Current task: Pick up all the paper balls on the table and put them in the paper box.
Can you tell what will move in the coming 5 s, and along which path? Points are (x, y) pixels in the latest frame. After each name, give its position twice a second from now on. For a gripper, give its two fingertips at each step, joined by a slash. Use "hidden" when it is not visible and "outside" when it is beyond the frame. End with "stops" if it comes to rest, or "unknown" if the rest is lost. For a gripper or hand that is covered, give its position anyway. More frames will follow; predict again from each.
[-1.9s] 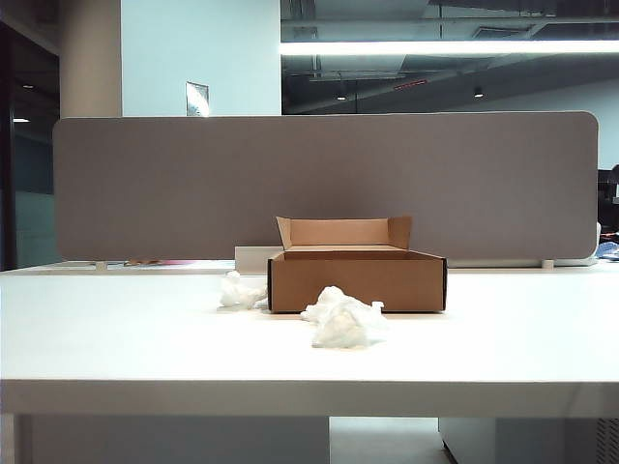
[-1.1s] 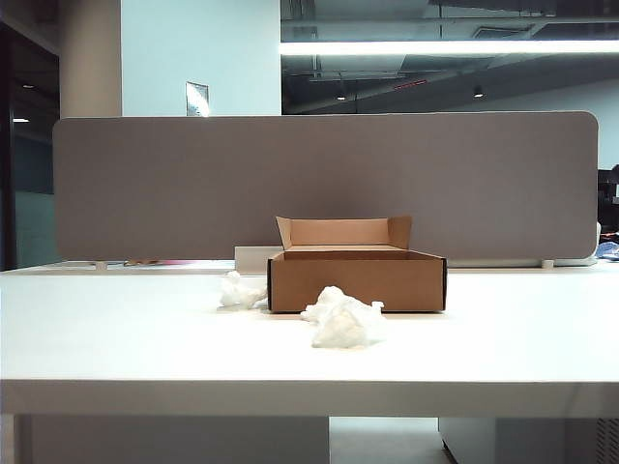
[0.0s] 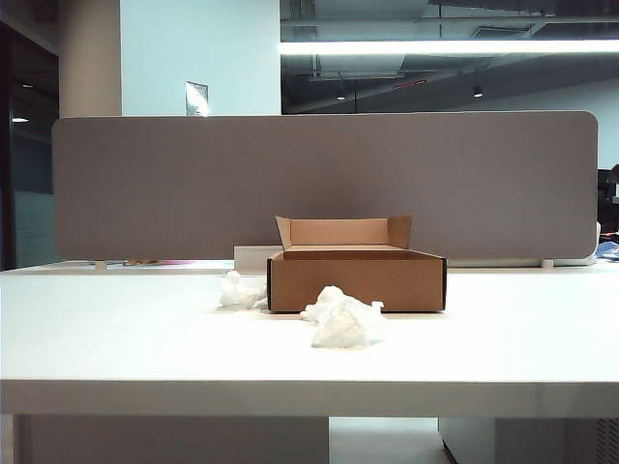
white paper ball: (243, 291) (243, 291) (243, 291) (243, 291) (243, 291) (243, 292) (242, 293) (236, 294) (266, 214) hidden hidden
white paper ball: (348, 323) (348, 323) (348, 323) (348, 323) (348, 323) (348, 324) (346, 323) (340, 319) (325, 222) (362, 214) hidden
robot's left gripper: outside outside (138, 152)/(139, 152) (200, 234)/(218, 228) (216, 275)/(238, 269) (195, 295)/(246, 288) (212, 303)/(260, 295) (242, 305)/(245, 304) (265, 210)/(266, 210) (318, 222)/(323, 221) (303, 208)/(327, 203)
robot's right gripper: outside outside (591, 148)/(592, 148) (516, 171)/(517, 171) (428, 194)/(429, 194) (336, 262)/(394, 276) (319, 318)/(379, 322) (352, 335)/(354, 335) (328, 231)/(329, 231) (390, 193)/(391, 192) (369, 231)/(421, 223)

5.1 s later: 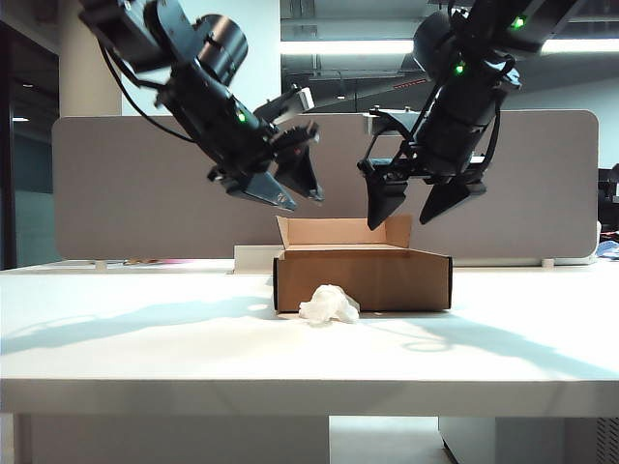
white paper ball: (330, 305) (330, 305) (333, 306) (346, 279) (355, 206) (348, 212) (345, 238) (342, 265) (341, 271) stops
robot's left gripper: (297, 206)/(323, 200) (309, 249)/(340, 242) (303, 311)/(358, 309) (339, 309)/(342, 309) (353, 212)/(354, 212) (342, 205)/(372, 206) (318, 205)/(354, 206) (313, 164)/(319, 163) (335, 172)/(337, 172) (327, 147)/(328, 147) (316, 99)/(316, 98)
robot's right gripper: (371, 231)/(422, 223) (386, 157)/(441, 153) (402, 173)/(458, 169) (405, 176)/(461, 172) (405, 177)/(462, 173) (423, 188)/(471, 185) (453, 148)/(453, 148) (537, 111)/(538, 111) outside outside outside

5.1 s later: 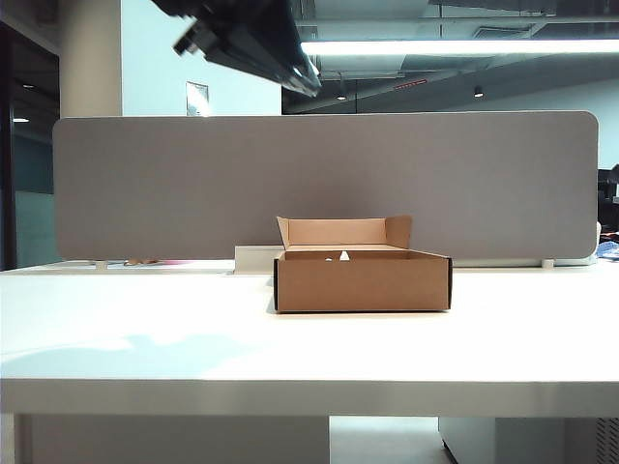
robot's left gripper: (310, 86)/(311, 86) (280, 13)/(281, 12) outside outside outside outside (37, 24)/(38, 24) outside outside outside outside

